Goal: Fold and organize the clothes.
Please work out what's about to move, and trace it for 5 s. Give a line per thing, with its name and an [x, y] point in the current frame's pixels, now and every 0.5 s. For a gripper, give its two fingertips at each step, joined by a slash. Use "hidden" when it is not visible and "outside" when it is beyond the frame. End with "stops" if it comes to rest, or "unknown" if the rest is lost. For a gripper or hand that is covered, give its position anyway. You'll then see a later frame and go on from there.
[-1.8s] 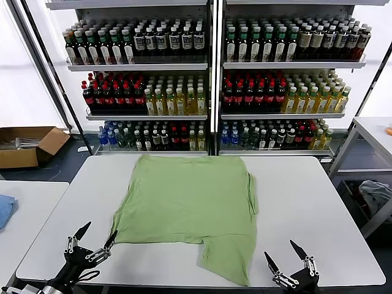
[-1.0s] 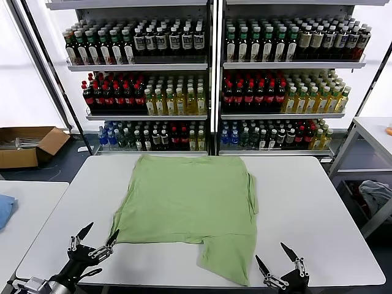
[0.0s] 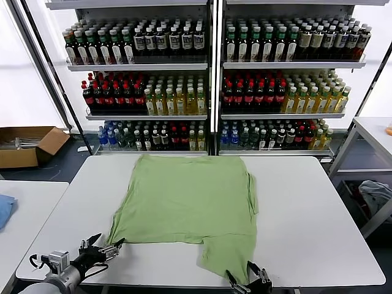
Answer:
light green polo shirt: [191, 205] [191, 205] [191, 204] [191, 204] [192, 205] [193, 206] [192, 199] stops
robot's left gripper: [102, 235]/[124, 239] [112, 238]/[124, 240] [121, 238]/[122, 238] [119, 236]/[120, 236] [118, 246]/[119, 246] [119, 229]/[120, 229] [123, 210]/[124, 210] [120, 204]/[124, 204] [110, 211]/[126, 211] [112, 217]/[129, 217] [116, 221]/[120, 221]
robot's right gripper: [242, 266]/[227, 274] [231, 266]/[229, 267] [227, 257]/[225, 258] [239, 264]/[237, 266] [250, 264]/[248, 265] [253, 226]/[251, 227] [247, 201]/[246, 202] [246, 196]/[238, 199] [258, 212]/[238, 220] [253, 223]/[240, 228] [251, 228]/[249, 229]

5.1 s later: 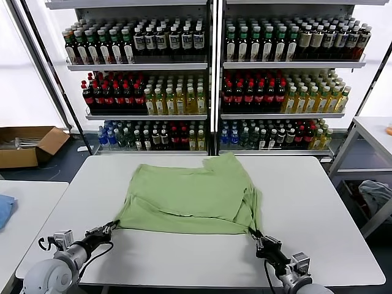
light green polo shirt: [192, 198] [194, 205] [198, 209] [198, 209] [198, 210] [197, 211] [196, 215] [193, 223] [191, 229] stops
robot's left gripper: [116, 221]/[119, 221] [113, 233]/[114, 233] [104, 241]/[107, 241] [99, 230]/[115, 230] [112, 226]/[128, 225] [122, 229]/[125, 229] [116, 237]/[117, 237] [113, 250]/[115, 250] [104, 253]/[109, 252] [92, 237]/[111, 235] [105, 210]/[126, 210]
robot's right gripper: [252, 229]/[250, 229] [253, 238]/[252, 239] [253, 245]/[251, 246] [254, 245]/[253, 246] [255, 245]/[254, 246] [255, 245]/[253, 245] [256, 254]/[255, 255] [261, 260]/[260, 261] [269, 245]/[258, 247] [273, 207]/[250, 213] [259, 176]/[239, 182]

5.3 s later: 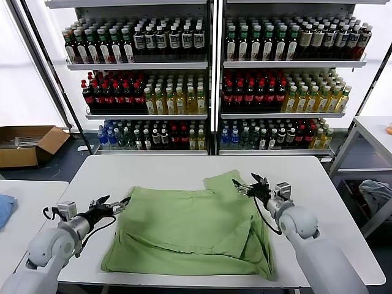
light green polo shirt: [191, 230] [191, 230] [191, 230] [191, 230] [191, 229] [191, 231] [190, 238] [190, 246] stops
robot's left gripper: [111, 197]/[131, 198] [119, 187]/[137, 188] [124, 190]/[141, 191] [136, 194]/[143, 195] [139, 189]/[140, 189] [134, 185]/[135, 185] [124, 200]/[125, 200] [118, 227]/[119, 227] [101, 227]/[115, 228] [99, 238]/[124, 236] [111, 246]/[124, 245]
robot's right gripper: [249, 176]/[231, 180] [244, 177]/[227, 181] [240, 181]/[224, 185] [233, 183]/[227, 185] [232, 181]/[230, 181] [238, 183]/[237, 183] [245, 203]/[244, 203] [253, 228]/[251, 228] [277, 215]/[262, 217] [295, 217]/[271, 221] [298, 216]/[274, 220]

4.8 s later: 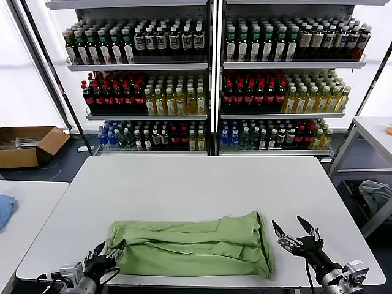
light green polo shirt: [191, 247] [188, 247] [160, 241] [104, 232] [115, 233] [122, 235] [129, 237] [134, 238] [134, 238] [137, 237] [139, 237]
robot's left gripper: [105, 243]/[124, 241] [117, 247]/[121, 247] [88, 223]/[89, 223] [29, 196]/[30, 196] [84, 198]/[86, 198] [136, 220]/[137, 220] [158, 231]/[166, 232] [139, 219]/[162, 224] [95, 215]/[119, 216] [98, 224]/[120, 222] [107, 229]/[124, 227]

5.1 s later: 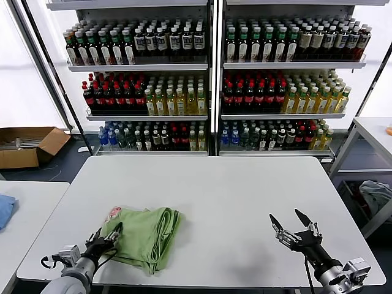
light green polo shirt: [140, 237] [134, 235] [87, 226] [36, 214] [86, 224] [143, 225] [156, 231] [168, 236] [168, 236] [168, 236] [203, 236]
robot's left gripper: [108, 229]/[123, 228] [113, 229]/[115, 228] [59, 211]/[61, 210] [11, 189]/[14, 188] [89, 204]/[91, 203] [159, 209]/[161, 208] [181, 212]/[193, 207] [132, 200]/[153, 195] [111, 200]/[134, 196] [103, 203]/[126, 198] [100, 204]/[123, 199]
robot's right gripper: [294, 211]/[270, 215] [294, 210]/[269, 214] [292, 207]/[268, 211] [295, 206]/[270, 210] [301, 206]/[276, 210] [300, 206]/[274, 210] [282, 209]/[257, 215] [237, 226]/[216, 234] [209, 237]/[196, 243] [202, 241]/[200, 242] [237, 236]/[236, 237]

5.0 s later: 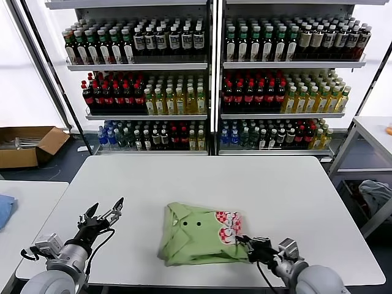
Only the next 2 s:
robot's left gripper: [100, 204]/[123, 199] [102, 206]/[125, 201] [105, 210]/[128, 204] [108, 210]/[130, 205] [100, 208]/[123, 203]
robot's right gripper: [237, 236]/[236, 237] [255, 222]/[243, 229] [235, 213]/[214, 222] [226, 216]/[205, 225] [264, 193]/[240, 199]

